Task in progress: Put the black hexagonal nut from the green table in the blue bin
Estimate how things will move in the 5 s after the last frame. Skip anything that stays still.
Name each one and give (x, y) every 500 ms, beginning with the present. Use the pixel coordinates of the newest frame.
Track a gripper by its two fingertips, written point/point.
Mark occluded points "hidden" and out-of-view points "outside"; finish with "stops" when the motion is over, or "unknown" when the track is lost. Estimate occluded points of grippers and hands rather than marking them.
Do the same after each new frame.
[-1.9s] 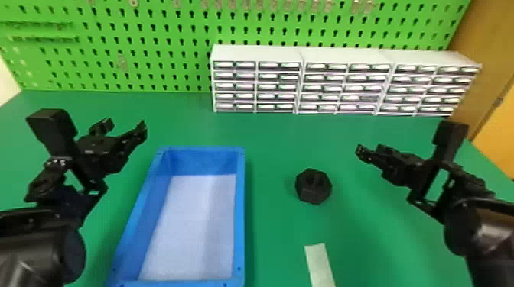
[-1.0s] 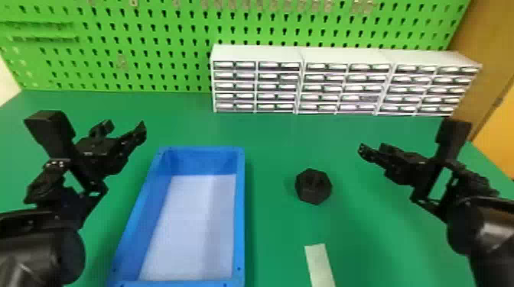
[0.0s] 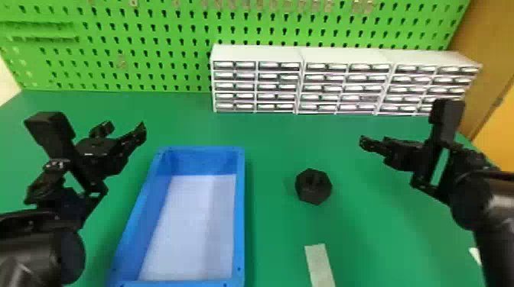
robot's right gripper: (361, 138)/(381, 139) (354, 139)/(375, 140) (345, 138)/(367, 138) (337, 142)/(360, 141) (330, 160)/(353, 159) (332, 162)/(354, 162) (326, 162)/(349, 161) (318, 168)/(340, 166) (317, 173)/(339, 171) stops

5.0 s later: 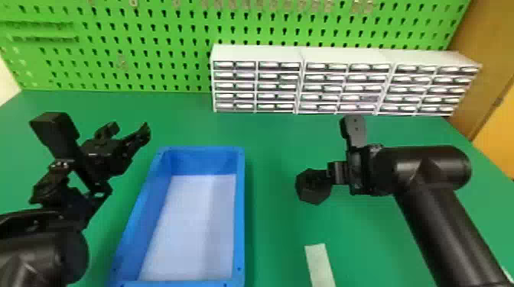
black hexagonal nut: (313, 187) (313, 187) (313, 187) (312, 188) (312, 188) (313, 188) (314, 187) (315, 187) (315, 185) (316, 175) (316, 144)
robot's right gripper: (316, 175)/(338, 174) (317, 178)/(338, 177) (315, 179)/(336, 178) (314, 182)/(335, 180) (315, 184)/(335, 182) (315, 185)/(335, 183) (316, 185)/(330, 184) (317, 186)/(327, 185) (317, 184)/(326, 183) (323, 172)/(329, 171) (325, 143)/(331, 143)

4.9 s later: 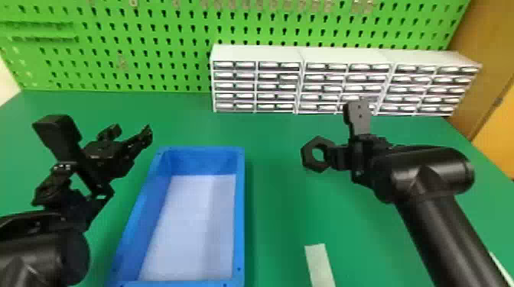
black hexagonal nut: (319, 155) (303, 99) (257, 101) (214, 110) (200, 129) (193, 145) (196, 165) (195, 175) (190, 180) (186, 185) (185, 186)
robot's right gripper: (326, 151)/(332, 150) (310, 95)/(317, 94) (273, 76)/(279, 74) (222, 102)/(228, 98) (204, 126)/(210, 122) (200, 133)/(205, 129) (197, 135)/(204, 131) (194, 142)/(212, 129) (200, 139)/(220, 125) (244, 124)/(264, 115) (292, 114)/(313, 110)

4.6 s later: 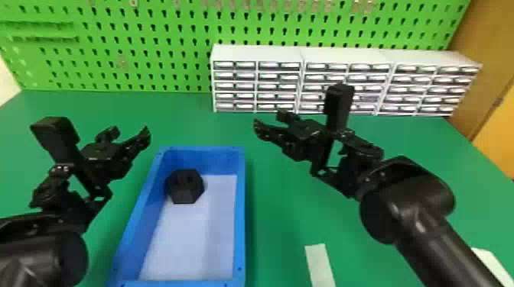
robot's left gripper: (118, 127)/(146, 128) (117, 127)/(145, 128) (115, 127)/(144, 127) (109, 128)/(137, 126) (108, 128)/(136, 125) (107, 126)/(135, 123) (113, 123)/(140, 120) (121, 121)/(148, 118) (117, 122)/(145, 122) (117, 120)/(147, 120) (113, 116)/(144, 116)
robot's right gripper: (254, 120)/(274, 113) (303, 114)/(324, 111) (349, 117)/(371, 117) (388, 123)/(411, 127) (406, 143)/(425, 150) (408, 146)/(425, 155) (400, 148)/(416, 157) (368, 142)/(381, 150) (359, 144)/(374, 150) (360, 145)/(375, 151) (359, 148)/(374, 154)

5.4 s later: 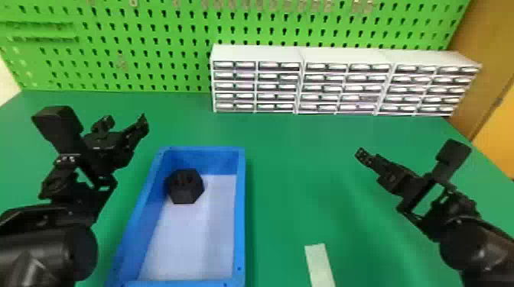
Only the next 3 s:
robot's right gripper: (357, 150)/(372, 155) (360, 152)/(375, 157) (361, 149)/(378, 153) (372, 141)/(391, 144) stops

